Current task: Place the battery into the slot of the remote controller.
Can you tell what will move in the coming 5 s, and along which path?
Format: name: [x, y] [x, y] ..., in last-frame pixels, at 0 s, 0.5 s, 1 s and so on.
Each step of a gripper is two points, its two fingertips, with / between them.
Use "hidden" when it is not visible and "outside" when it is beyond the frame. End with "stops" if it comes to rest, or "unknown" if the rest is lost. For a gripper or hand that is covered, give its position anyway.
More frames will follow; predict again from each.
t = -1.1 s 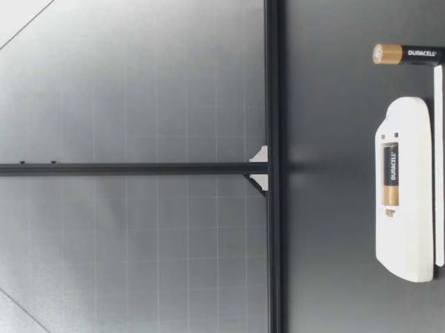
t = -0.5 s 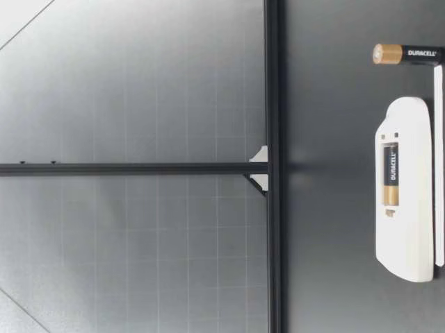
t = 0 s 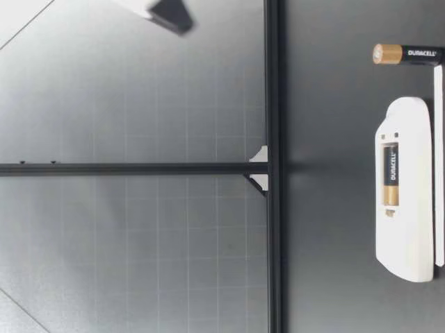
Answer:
black and copper Duracell battery: [408, 55] [408, 55] [408, 55] [408, 55] [408, 55] [409, 56] [383, 73] [336, 112] [332, 141] [351, 153] [366, 161]
robot's left gripper: outside outside outside outside outside outside outside [235, 319]/[235, 319] [335, 270]/[335, 270] [375, 266]/[375, 266] [397, 270]/[397, 270]
robot's right gripper: [192, 29]/[192, 29] [277, 54]/[271, 58] [331, 55]/[308, 65] [379, 51]/[349, 61] [400, 55]/[367, 65] [395, 53]/[377, 59] [378, 60]/[366, 64] [313, 111]/[306, 113] [321, 126]/[314, 126] [340, 140]/[332, 139] [352, 145]/[343, 144]

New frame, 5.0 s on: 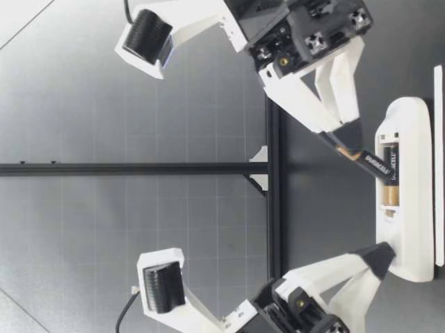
black and copper Duracell battery: [366, 161] [380, 169] [389, 171] [392, 169] [393, 168] [393, 168] [393, 168] [395, 173] stops
robot's left gripper: [397, 270]/[397, 270] [398, 269]/[398, 269] [397, 269]/[397, 269] [398, 270]/[398, 270] [397, 269]/[397, 269] [397, 269]/[397, 269] [398, 270]/[398, 270] [398, 271]/[398, 271] [386, 256]/[386, 256] [368, 199]/[368, 199] [401, 183]/[401, 183]
robot's right gripper: [352, 145]/[343, 144] [373, 152]/[363, 151] [389, 152]/[377, 151] [345, 167]/[330, 158] [322, 133]/[334, 121] [349, 119]/[352, 116] [362, 133]/[365, 130] [382, 142]/[384, 139] [347, 134]/[349, 132] [324, 81]/[324, 80] [325, 80]/[325, 79]

